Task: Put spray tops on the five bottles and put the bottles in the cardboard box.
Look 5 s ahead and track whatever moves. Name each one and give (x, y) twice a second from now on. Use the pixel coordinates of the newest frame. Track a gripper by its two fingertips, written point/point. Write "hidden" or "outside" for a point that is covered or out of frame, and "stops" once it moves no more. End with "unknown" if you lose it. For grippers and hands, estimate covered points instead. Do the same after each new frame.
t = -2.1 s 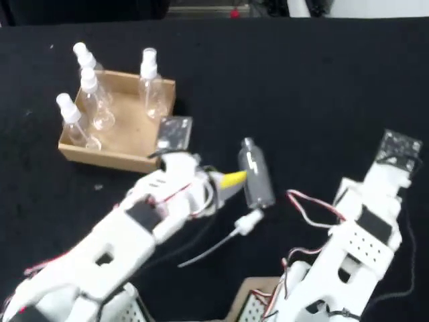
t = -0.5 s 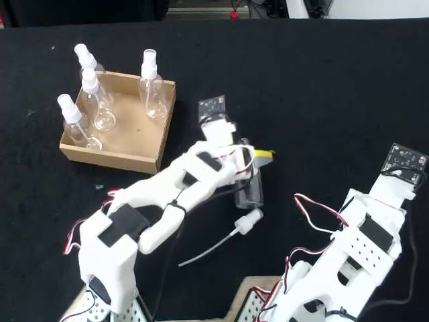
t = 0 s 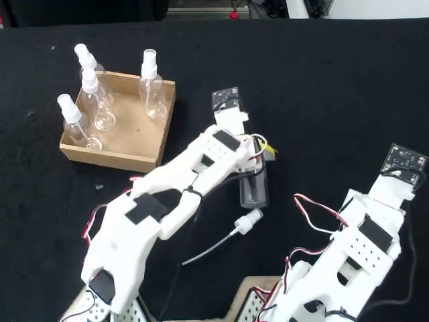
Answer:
clear plastic bottle: (253, 174) (254, 174) (254, 174) (219, 152) (184, 129) (126, 158) (68, 187) (38, 206) (48, 211) (53, 213) (53, 214)
left gripper: (243, 158)/(278, 152) (244, 162)/(284, 162) (243, 162)/(274, 160) (210, 131)/(241, 132) (176, 101)/(208, 104) (112, 135)/(142, 132) (48, 170)/(75, 160) (14, 193)/(40, 178) (27, 198)/(54, 182) (32, 200)/(59, 184) (32, 201)/(60, 186)
right gripper: (362, 201)/(375, 205) (361, 202)/(374, 206) (361, 202)/(374, 206) (346, 196)/(360, 199) (332, 189)/(346, 191) (304, 189)/(319, 188) (277, 188)/(292, 186) (255, 196)/(270, 191) (242, 216)/(257, 208) (240, 217)/(255, 211) (243, 206)/(260, 204)

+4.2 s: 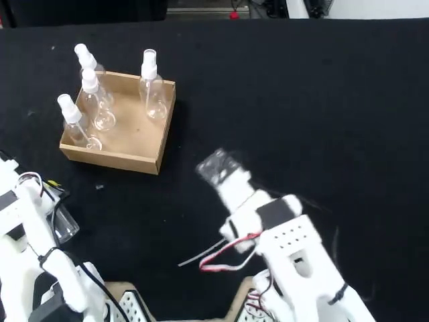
white spray top with tube: (229, 234) (233, 230) (236, 226) (239, 222) (239, 222) (239, 224) (240, 197) (242, 184) (243, 177) (244, 182) (245, 186)
right gripper: (237, 224)/(251, 215) (241, 213)/(257, 208) (245, 202)/(262, 201) (249, 191)/(267, 194) (245, 194)/(264, 197) (242, 199)/(259, 200) (230, 174)/(246, 171) (227, 163)/(243, 158) (228, 159)/(244, 153) (229, 166)/(245, 158) (229, 171)/(246, 162)

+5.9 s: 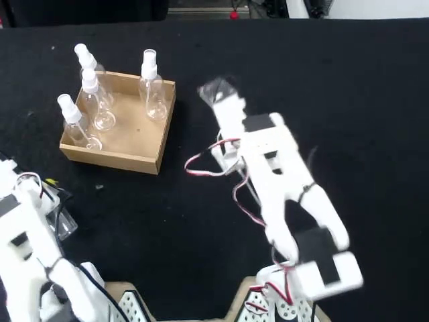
clear plastic bottle: (50, 209) (38, 163) (86, 157) (134, 151) (163, 147) stops
white spray top with tube: (243, 176) (239, 106) (209, 80) (180, 54) (155, 43) (148, 49) (154, 47) (157, 45) (157, 45) (153, 67) (157, 107)
left gripper: (29, 197)/(57, 182) (16, 154)/(61, 144) (68, 144)/(111, 142) (120, 135)/(161, 139) (151, 129)/(191, 138) stops
right gripper: (227, 159)/(243, 152) (225, 84)/(244, 78) (193, 56)/(217, 49) (162, 28)/(190, 20) (133, 20)/(165, 10) (123, 31)/(155, 20) (132, 29)/(164, 19) (137, 27)/(168, 17) (136, 27)/(169, 16) (135, 55)/(164, 44) (142, 103)/(171, 89)

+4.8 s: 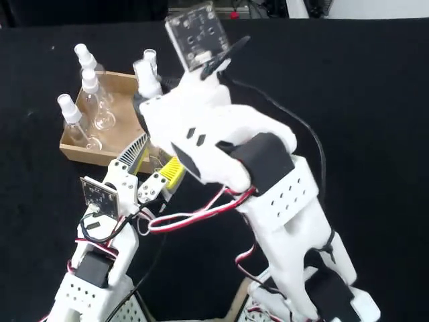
white spray top with tube: (151, 96) (167, 123) (165, 122) (162, 123) (160, 125) hidden hidden hidden hidden hidden hidden
right gripper: (136, 93)/(163, 80) (150, 118)/(182, 103) (164, 89)/(181, 81) (165, 81)/(174, 77) (159, 104)/(167, 101) (168, 130)/(175, 127) (176, 156)/(183, 153) (177, 173)/(184, 170) (176, 176)/(183, 173) stops

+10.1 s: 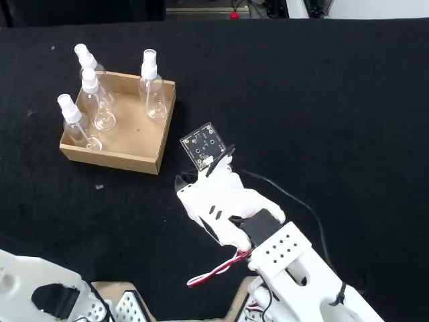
clear plastic bottle: hidden hidden hidden hidden hidden hidden (59, 144) (102, 126) (123, 117) (128, 116) (132, 118)
white spray top with tube: hidden hidden hidden hidden hidden hidden (50, 119) (95, 101) (117, 92) (125, 94) (129, 96)
left gripper: outside outside outside outside outside outside (36, 116)/(80, 105) (83, 97)/(125, 92) (108, 86)/(146, 84) (115, 86)/(151, 86) (121, 89)/(156, 89)
right gripper: (176, 176)/(183, 173) (176, 176)/(183, 173) (176, 176)/(183, 173) (177, 176)/(184, 172) (190, 169)/(197, 166) (228, 150)/(235, 148) (239, 143)/(247, 142) (253, 136)/(260, 136) (266, 131)/(273, 131) (276, 127)/(284, 128) (276, 127)/(284, 128)

